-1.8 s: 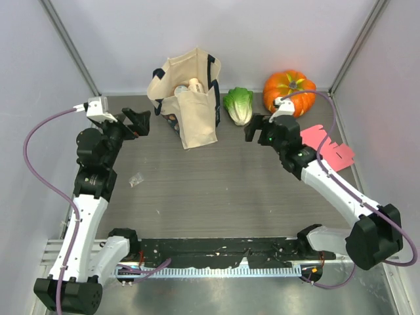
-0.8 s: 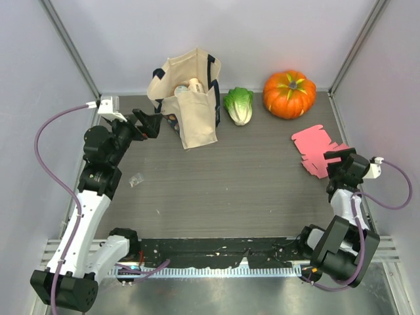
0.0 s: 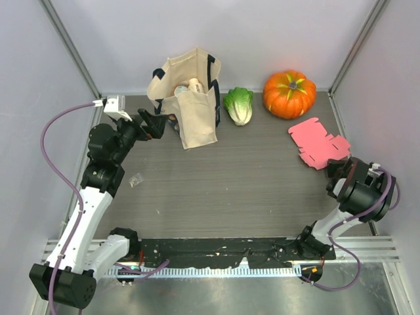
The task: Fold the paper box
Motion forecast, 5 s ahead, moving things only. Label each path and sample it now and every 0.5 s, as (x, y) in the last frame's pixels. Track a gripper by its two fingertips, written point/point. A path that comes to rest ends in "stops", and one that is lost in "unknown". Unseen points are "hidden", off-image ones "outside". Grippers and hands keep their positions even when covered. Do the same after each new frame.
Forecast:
pink paper box: (318, 144) (267, 154) (215, 165) (213, 176) (215, 175) (216, 175) (215, 181) (214, 185) (213, 182) (215, 178) (214, 177)
orange pumpkin: (289, 94) (284, 94) (278, 94) stops
robot's left gripper: (145, 115)/(167, 115) (151, 115)/(172, 115) (175, 119)/(193, 123) (192, 137)/(205, 146) (203, 147)/(204, 147) (206, 150)/(207, 150) (200, 138)/(203, 140) (208, 142)/(209, 142) (218, 152)/(218, 152) (176, 147)/(180, 148) (187, 159)/(187, 159)
robot's right gripper: (329, 160)/(330, 163) (292, 137)/(292, 137) (232, 152)/(232, 152) (229, 161)/(229, 161) (231, 157)/(231, 156) (225, 153)/(226, 151) (221, 161)/(221, 161) (220, 162)/(220, 162) (220, 159)/(220, 159) (224, 155)/(224, 155) (222, 155)/(223, 155)

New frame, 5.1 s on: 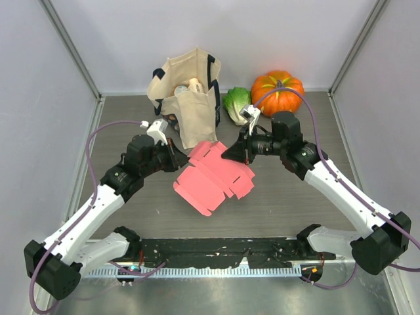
pink paper box: (214, 177) (213, 179) (213, 182) (215, 183) (222, 188) (221, 189) (221, 190) (221, 190) (219, 187) (218, 182) (220, 178)
robot's left gripper: (190, 158)/(190, 158) (193, 162)/(194, 162) (196, 165)/(196, 165) (182, 168)/(193, 167) (204, 154)/(212, 157) (210, 154)/(215, 157) (212, 158)/(212, 158) (212, 159)/(212, 160) (204, 161)/(204, 161) stops
robot's right gripper: (222, 155)/(222, 155) (221, 154)/(221, 154) (221, 157)/(221, 157) (223, 161)/(224, 160) (223, 165)/(224, 165) (222, 166)/(222, 166) (222, 167)/(222, 167) (221, 167)/(224, 164) (232, 144)/(245, 151) (223, 149)/(227, 163) (220, 150)/(221, 159)

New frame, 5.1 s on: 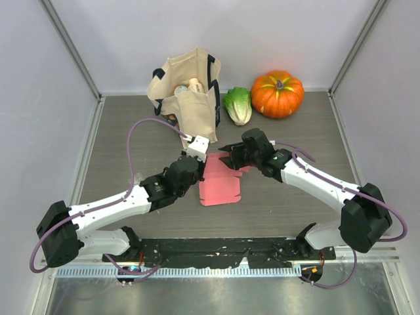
pink paper box: (221, 177) (220, 177) (223, 177) (228, 181) (225, 172) stops
robot's left gripper: (204, 159)/(204, 159) (198, 158)/(208, 162) (174, 163)/(185, 161) (184, 175)/(189, 175) (189, 174)/(194, 174) (200, 174)/(203, 174) (203, 174)/(208, 175) (204, 176)/(210, 178) (207, 172)/(212, 173) (206, 164)/(208, 164) (204, 163)/(204, 163)
robot's right gripper: (220, 150)/(221, 158) (220, 157)/(220, 157) (217, 160)/(217, 160) (219, 164)/(219, 164) (217, 157)/(217, 157) stops

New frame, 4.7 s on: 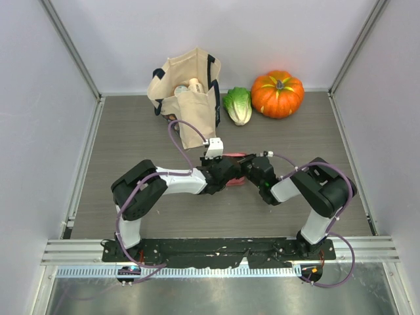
pink paper box: (229, 169) (226, 172) (220, 178) (220, 180) stops
robot's left gripper: (206, 162)/(207, 162) (204, 162)/(204, 162) (200, 169)/(201, 169) stops
robot's right gripper: (221, 158)/(221, 158) (218, 158)/(218, 159) (241, 158)/(249, 164) (237, 164)/(244, 166) (227, 164)/(234, 167) (227, 164)/(228, 165) (240, 170)/(241, 170) (242, 175)/(242, 175) (235, 174)/(235, 174) (231, 174)/(231, 174) (245, 175)/(254, 174)

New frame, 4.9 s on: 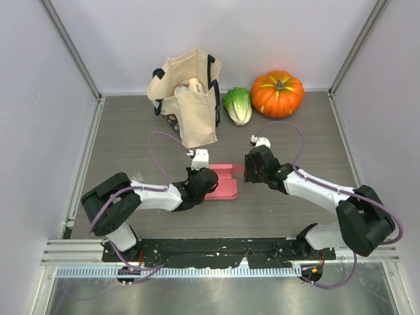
robot's right gripper: (245, 175)/(254, 174) (239, 171)/(241, 170) (236, 174)/(237, 174) (230, 176)/(233, 176) (255, 165)/(263, 165) (236, 177)/(240, 175) (229, 179)/(234, 176) (227, 175)/(233, 172) (229, 164)/(229, 164) (229, 164)/(230, 164) (235, 175)/(251, 172)

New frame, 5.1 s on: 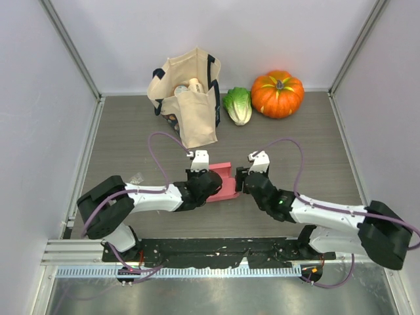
pink paper box: (219, 182) (220, 182) (221, 177) (223, 175) (225, 176) (226, 174) (216, 184) (215, 186) (216, 187) (213, 186) (210, 183)
robot's left gripper: (199, 174)/(199, 174) (199, 173)/(200, 173) (195, 177)/(206, 175) (188, 178)/(207, 180) (195, 159)/(212, 159) (212, 170)/(220, 170) (197, 188)/(204, 186) (189, 186)/(200, 184) (196, 188)/(202, 188) (197, 188)/(203, 188) (185, 189)/(196, 188)
robot's right gripper: (237, 176)/(253, 173) (233, 187)/(247, 191) (226, 184)/(228, 185) (234, 174)/(235, 174) (238, 175)/(239, 174) (236, 170)/(237, 169) (250, 174)/(271, 172) (232, 191)/(244, 193) (230, 191)/(237, 192) (230, 191)/(231, 191) (225, 184)/(226, 183)

